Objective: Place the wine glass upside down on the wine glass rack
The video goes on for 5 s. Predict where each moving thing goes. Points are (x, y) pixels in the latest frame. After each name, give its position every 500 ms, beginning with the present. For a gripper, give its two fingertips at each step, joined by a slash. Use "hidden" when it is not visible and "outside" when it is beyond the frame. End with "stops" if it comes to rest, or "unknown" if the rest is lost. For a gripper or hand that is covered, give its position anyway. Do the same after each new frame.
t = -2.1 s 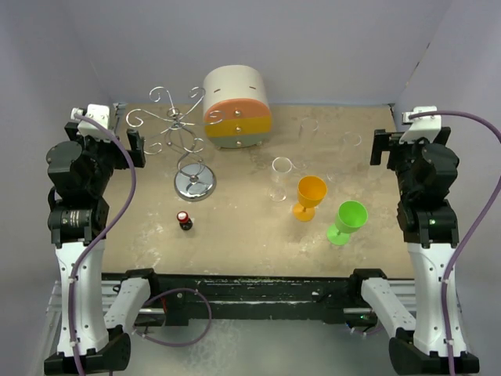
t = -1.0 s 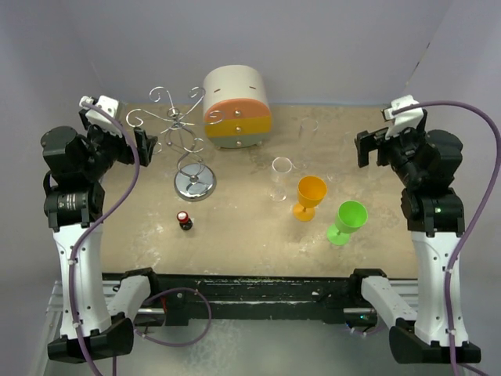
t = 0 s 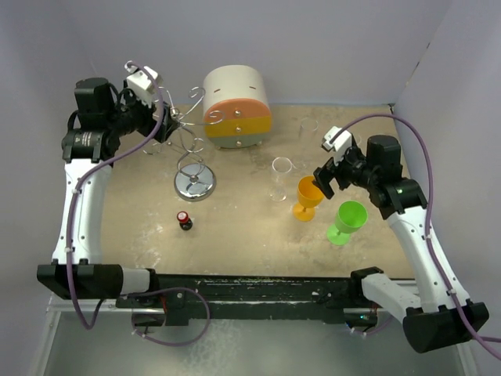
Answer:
chrome wire glass rack: (183, 144) (183, 144) (194, 149) (205, 153) (209, 156) stops
orange wine glass: (309, 197) (309, 197) (309, 197) (309, 197) (309, 197) (311, 196) (321, 182) (323, 130) (300, 90) (284, 80) (279, 82)
robot's left gripper: (158, 108)/(180, 123) (176, 108)/(184, 114) (189, 113)/(189, 113) (208, 122)/(208, 122) (212, 127)/(212, 127) (206, 122)/(215, 131) (195, 118)/(212, 139) (185, 99)/(206, 122) (203, 91)/(219, 106) (226, 83)/(237, 93) (241, 86)/(246, 90)
robot's right gripper: (313, 180)/(333, 157) (319, 180)/(340, 158) (321, 181)/(343, 160) (319, 182)/(339, 164) (314, 184)/(328, 170) (318, 181)/(322, 177) (331, 171)/(331, 170) (345, 114)/(346, 114) (326, 69)/(326, 69) (311, 67)/(311, 67) (306, 68)/(306, 68)

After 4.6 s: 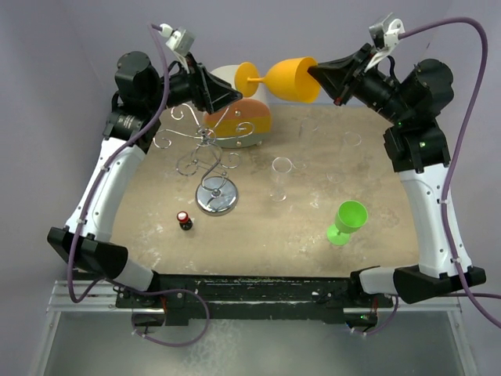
orange wine glass: (282, 80) (278, 83) (268, 90) (219, 78) (137, 69) (109, 101) (140, 120) (168, 134) (177, 133) (182, 130) (184, 128)
robot's left gripper: (232, 85)/(242, 94) (243, 86)/(245, 88) (239, 85)/(239, 85) (187, 64)/(187, 64) (71, 57)/(71, 57) (77, 91)/(77, 91) (128, 97)/(128, 97) (160, 107)/(160, 107) (172, 106)/(172, 106) (181, 105)/(181, 105) (184, 103)/(184, 103)
robot's right gripper: (309, 66)/(310, 66) (305, 69)/(306, 69) (294, 85)/(306, 70) (299, 106)/(320, 75) (311, 104)/(341, 75) (314, 129)/(342, 106) (324, 130)/(354, 105) stops

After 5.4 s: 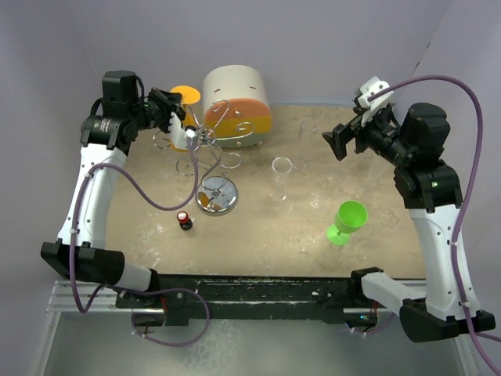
orange wine glass: (183, 121) (178, 124) (174, 130) (177, 134) (180, 133) (183, 130) stops
robot's left gripper: (182, 97)/(182, 97) (177, 100)/(177, 100) (172, 105)/(172, 106) (173, 111)/(172, 114) (172, 112)/(171, 118) (171, 116)/(170, 125) (167, 115)/(165, 128) (151, 108)/(159, 131) (129, 109)/(160, 135) (129, 118)/(161, 139) (131, 122)/(162, 143)
robot's right gripper: (324, 132)/(353, 108) (324, 134)/(352, 110) (323, 134)/(352, 110) (324, 133)/(352, 110) (324, 134)/(352, 111) (324, 134)/(352, 111) (324, 135)/(352, 112) (325, 142)/(352, 120) (348, 186)/(376, 168) (353, 208)/(368, 198) (355, 212)/(359, 209)

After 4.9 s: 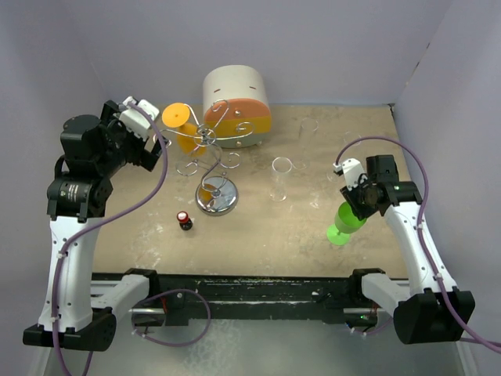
green wine glass: (348, 222) (345, 221) (341, 191) (336, 166) (325, 143) (310, 110) (297, 98) (294, 97) (292, 98) (286, 104) (262, 101)
robot's left gripper: (130, 121)/(161, 143) (131, 122)/(162, 144) (120, 129)/(154, 145) (128, 127)/(160, 143) (161, 115)/(187, 134) (194, 87)/(216, 105) (235, 89)/(249, 104) (251, 92)/(258, 98) (254, 91)/(256, 92) (251, 92)/(251, 92) (225, 84)/(225, 84)
robot's right gripper: (354, 213)/(360, 208) (355, 210)/(357, 208) (355, 177)/(356, 177) (352, 158)/(352, 157) (346, 131)/(347, 131) (336, 95)/(337, 94) (320, 87)/(320, 87) (317, 85)/(318, 84) (316, 87)/(316, 86) (310, 103)/(322, 89) (326, 117)/(351, 90)

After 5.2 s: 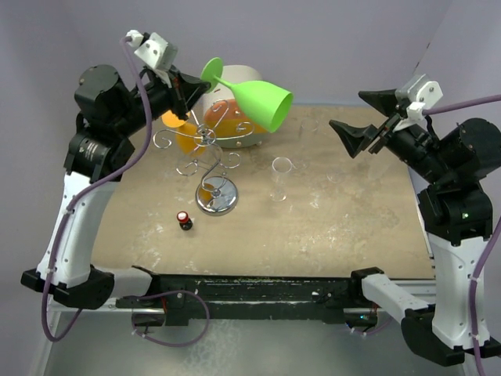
green wine glass: (253, 99) (198, 103) (140, 122) (140, 141) (158, 159) (170, 164) (175, 155) (171, 151) (165, 151) (162, 155) (164, 161)
robot's left gripper: (210, 82)/(210, 82) (151, 87)/(151, 87) (76, 106)/(76, 106) (111, 139)/(111, 139) (149, 143)/(149, 143) (165, 139)/(165, 139) (170, 128)/(170, 128) (166, 124)/(166, 124) (159, 126)/(159, 126) (156, 131)/(156, 131) (160, 137)/(160, 137)
robot's right gripper: (331, 118)/(358, 91) (333, 128)/(364, 105) (325, 142)/(351, 121) (322, 145)/(347, 124) (321, 148)/(346, 126) stops

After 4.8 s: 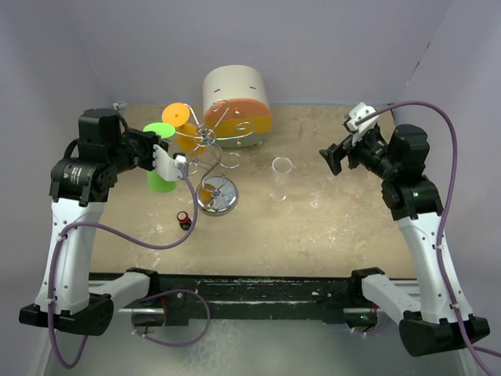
robot's left gripper: (157, 135)/(157, 135) (162, 139)/(162, 139) (165, 140)/(165, 142) (166, 141)/(165, 147) (163, 142)/(162, 155) (159, 143)/(157, 168) (135, 125)/(156, 159) (127, 84)/(161, 109) (128, 75)/(162, 98) (122, 75)/(157, 97) (123, 77)/(158, 100)
robot's right gripper: (320, 149)/(346, 127) (321, 150)/(346, 127) (321, 149)/(347, 127) (321, 149)/(347, 127) (321, 149)/(347, 126) (319, 151)/(344, 128) (307, 158)/(327, 137) (311, 131)/(327, 121) (310, 116)/(319, 112) (314, 122)/(321, 119) (314, 124)/(317, 123)

